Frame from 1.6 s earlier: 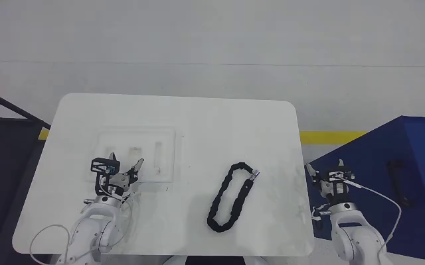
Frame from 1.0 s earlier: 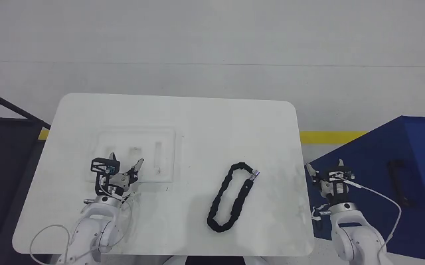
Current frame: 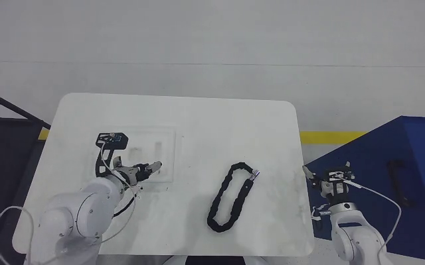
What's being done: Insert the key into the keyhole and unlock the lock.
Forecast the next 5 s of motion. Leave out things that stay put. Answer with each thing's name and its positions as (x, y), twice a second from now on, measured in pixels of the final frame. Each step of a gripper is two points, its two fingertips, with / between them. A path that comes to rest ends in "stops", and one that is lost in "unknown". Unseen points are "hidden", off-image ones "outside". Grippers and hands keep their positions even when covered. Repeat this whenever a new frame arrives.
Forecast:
robot's left gripper: (119, 164)/(162, 164) (128, 162)/(170, 162) (135, 171)/(172, 170) (147, 169)/(167, 169) (153, 169)/(168, 169) (156, 169)/(161, 170) (155, 169)/(159, 169) (153, 168)/(169, 169) (158, 169)/(165, 169) (152, 168)/(153, 168) (137, 162)/(138, 162)

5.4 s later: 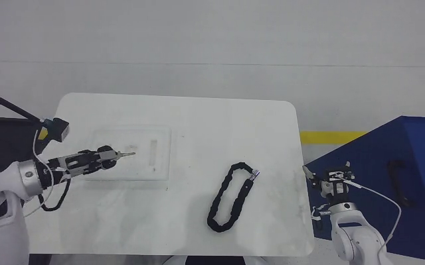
silver key with black head: (114, 156) (96, 162) stops
robot's left gripper: (118, 154)/(118, 153) (99, 160)/(99, 160) stops
robot's right gripper: (301, 168)/(344, 163) (301, 168)/(344, 163) (301, 168)/(344, 163) (270, 184)/(308, 170) (239, 199)/(274, 182) (227, 210)/(262, 200) (233, 194)/(268, 196) (228, 192)/(266, 196) (235, 190)/(255, 191) (238, 190)/(252, 191) (241, 189)/(242, 189)

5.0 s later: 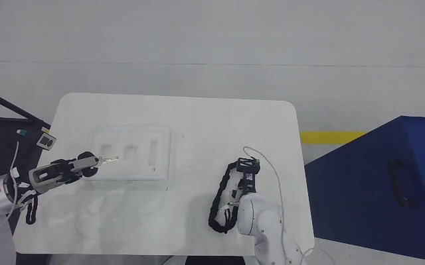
black chain lock: (230, 196) (222, 196) (223, 196) (224, 196) (224, 195) (224, 195) (224, 195) (222, 193) (216, 189) (208, 190) (201, 193)
robot's right gripper: (241, 189)/(242, 189) (231, 188)/(232, 188) (233, 188)/(233, 189) (232, 186)/(244, 189) (221, 183)/(246, 187) (225, 185)/(243, 186) (225, 183)/(244, 185) (235, 181)/(237, 181) (225, 176)/(226, 177) (216, 185)/(217, 185) (210, 191)/(209, 192)

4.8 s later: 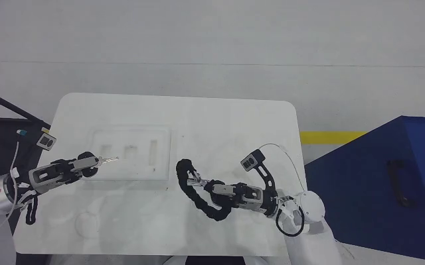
silver key with black head: (96, 162) (96, 162) (96, 162) (96, 162) (98, 163) (110, 169) (121, 175) (128, 178) (128, 176) (130, 178) (131, 180)
black chain lock: (203, 190) (197, 197) (188, 205) (185, 203) (183, 198) (177, 196) (171, 194) (168, 193) (166, 187) (163, 189) (162, 191)
robot's left gripper: (99, 160)/(99, 160) (99, 160)/(99, 160) (99, 160)/(99, 160) (99, 160)/(99, 160) (99, 160)/(99, 160) (110, 163)/(110, 163) (131, 177)/(131, 177) (131, 176)/(131, 176) (130, 174)/(130, 174) (133, 176)/(133, 176) (133, 177)/(133, 177)
robot's right gripper: (211, 190)/(210, 191) (207, 191)/(206, 191) (192, 211)/(191, 210) (192, 202)/(191, 201) (191, 188)/(190, 187) (184, 183)/(184, 182) (178, 180)/(177, 179) (176, 180)/(175, 180) (176, 176)/(175, 175) (172, 177)/(171, 176) (166, 179)/(166, 178)

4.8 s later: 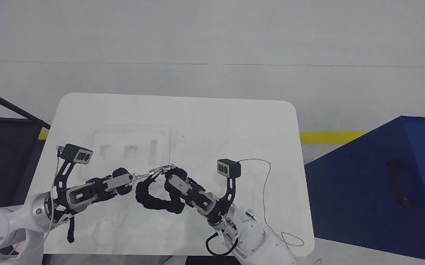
silver key with black head: (131, 179) (130, 183) (130, 186) (130, 186) (130, 187) (130, 190) (133, 194) (135, 193) (135, 191) (123, 185) (115, 179)
black chain lock: (161, 189) (162, 193) (163, 197) (163, 197) (164, 198) (162, 203) (162, 209) (162, 213) (165, 214) (172, 207) (175, 211)
robot's left gripper: (133, 177)/(133, 177) (134, 181)/(134, 181) (133, 185)/(133, 185) (135, 187)/(135, 187) (133, 185)/(133, 185) (132, 188)/(132, 188) (137, 194)/(136, 194) (139, 189)/(138, 189) (137, 188)/(137, 188) (119, 178)/(119, 178) (112, 173)/(112, 173)
robot's right gripper: (169, 178)/(168, 177) (168, 180)/(167, 179) (166, 188)/(165, 186) (163, 193)/(162, 192) (168, 187)/(168, 186) (165, 194)/(164, 193) (159, 206)/(159, 205) (153, 219)/(153, 218) (157, 214)/(157, 214) (160, 213)/(160, 212) (162, 218)/(163, 217)

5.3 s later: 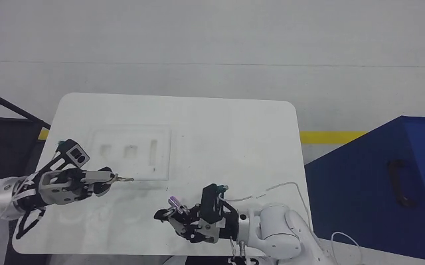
silver key with black head: (112, 180) (117, 185) (108, 180) (109, 166) (97, 160) (45, 119) (72, 140) (96, 178) (116, 209) (120, 215) (124, 222)
black chain lock: (179, 216) (178, 216) (170, 226) (169, 225) (181, 227) (179, 227) (180, 227) (174, 231) (169, 235) (170, 238) (172, 241)
robot's left gripper: (115, 177)/(115, 176) (115, 181)/(115, 180) (116, 177)/(116, 176) (109, 165)/(108, 165) (98, 157)/(98, 158) (44, 114)/(44, 114) (74, 139)/(74, 139) (109, 193)/(109, 193) (119, 217)/(120, 217) (115, 218)/(116, 219) (120, 221)/(120, 221)
robot's right gripper: (166, 222)/(166, 220) (166, 220)/(167, 219) (159, 235)/(159, 234) (156, 233)/(156, 232) (173, 235)/(172, 234) (171, 234)/(170, 233) (173, 233)/(172, 232) (168, 233)/(167, 233) (158, 249)/(157, 249) (162, 252)/(161, 251) (172, 245)/(171, 245)

